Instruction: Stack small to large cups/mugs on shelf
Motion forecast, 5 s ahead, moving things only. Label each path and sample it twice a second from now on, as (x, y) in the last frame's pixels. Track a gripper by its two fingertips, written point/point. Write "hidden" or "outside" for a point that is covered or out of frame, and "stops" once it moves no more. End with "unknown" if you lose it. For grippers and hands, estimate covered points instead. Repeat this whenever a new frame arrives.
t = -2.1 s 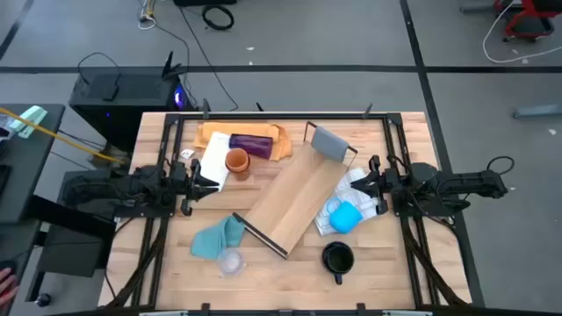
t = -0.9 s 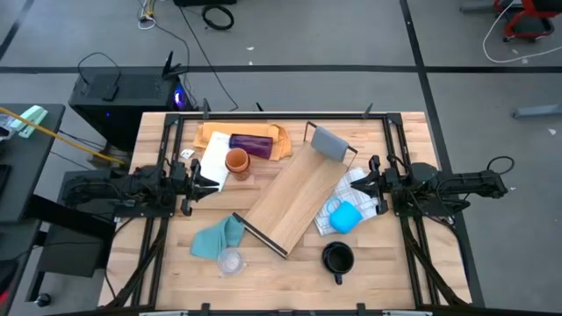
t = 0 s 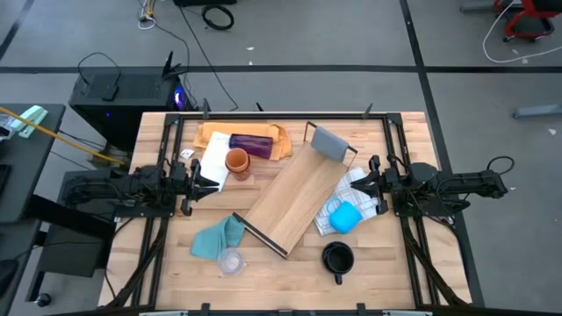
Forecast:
robot's left gripper: (220, 185)/(219, 190) (220, 185)/(219, 190) (220, 185)/(219, 190) (220, 185)/(219, 190) (220, 185)/(219, 190) (220, 185)/(219, 190) (220, 184)/(219, 189) (220, 182)/(219, 187) (191, 154)/(190, 158) (212, 141)/(212, 146) (257, 130)/(257, 135)
robot's right gripper: (350, 185)/(350, 183) (350, 185)/(350, 183) (350, 185)/(350, 183) (350, 185)/(350, 183) (350, 185)/(350, 183) (350, 185)/(350, 183) (350, 185)/(350, 183) (350, 185)/(350, 183) (351, 184)/(351, 181) (354, 180)/(354, 177) (368, 166)/(366, 165)

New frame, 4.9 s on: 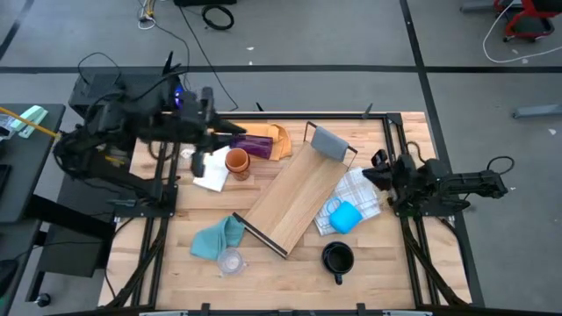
robot's left gripper: (248, 132)/(248, 138) (288, 140)/(288, 143) (298, 143)/(298, 146) (265, 145)/(265, 147) (230, 132)/(231, 134) (231, 117)/(233, 120) (239, 109)/(240, 113) (237, 122)/(238, 124) (243, 139)/(245, 144) (245, 140)/(247, 149) (248, 138)/(250, 145)
robot's right gripper: (363, 171)/(362, 169) (389, 165)/(386, 164) (396, 149)/(394, 146) (335, 162)/(334, 159) (324, 143)/(324, 140) (323, 138)/(323, 136) (324, 140)/(324, 137) (316, 144)/(316, 141) stops

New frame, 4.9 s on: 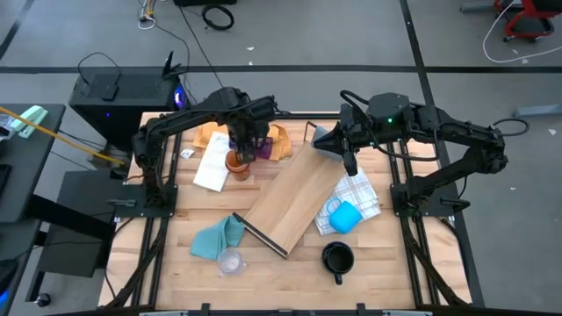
robot's left gripper: (244, 140)/(246, 148) (273, 106)/(274, 113) (258, 140)/(259, 144) (233, 147)/(234, 151) (225, 145)/(228, 150) (224, 152)/(229, 159) (229, 149)/(235, 156) (230, 149)/(236, 155) (230, 149)/(236, 155) (230, 149)/(236, 155) (235, 156)/(238, 161)

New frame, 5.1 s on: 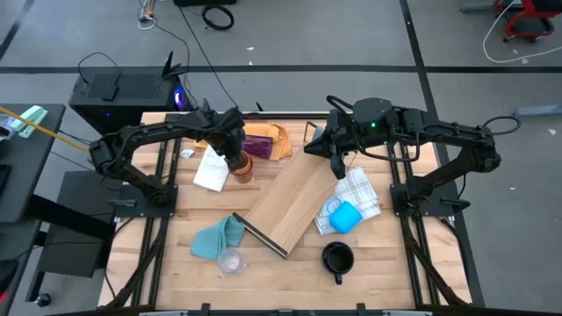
peach plastic cup: (241, 166) (241, 167) (242, 164) (239, 165) (240, 165) (240, 165) (240, 168) (239, 166) (237, 158) (235, 158) (242, 150)
robot's left gripper: (235, 156)/(238, 160) (236, 157)/(237, 158) (236, 153)/(237, 155) (235, 154)/(237, 156) (235, 154)/(236, 156) (235, 154)/(236, 156) (233, 156)/(234, 156) (236, 150)/(237, 150) (230, 145)/(230, 146) (230, 146)/(230, 146) (233, 132)/(233, 133)

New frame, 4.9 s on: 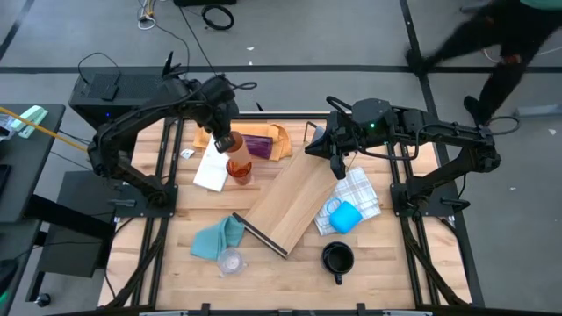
peach plastic cup: (237, 149) (260, 152) (277, 154) (295, 155) (312, 162) (324, 164) (330, 162) (329, 155) (327, 158) (324, 161) (312, 153)
robot's left gripper: (231, 135)/(231, 135) (255, 136)/(255, 137) (272, 141)/(273, 142) (291, 141)/(291, 142) (305, 148)/(306, 148) (323, 146)/(323, 146) (324, 148)/(324, 148) (320, 141)/(320, 141) (320, 149)/(320, 149) (318, 149)/(319, 149) (303, 139)/(303, 139)
robot's right gripper: (305, 152)/(305, 150) (305, 152)/(305, 150) (314, 159)/(314, 156) (315, 158)/(315, 156) (322, 152)/(321, 150) (334, 146)/(334, 143) stops

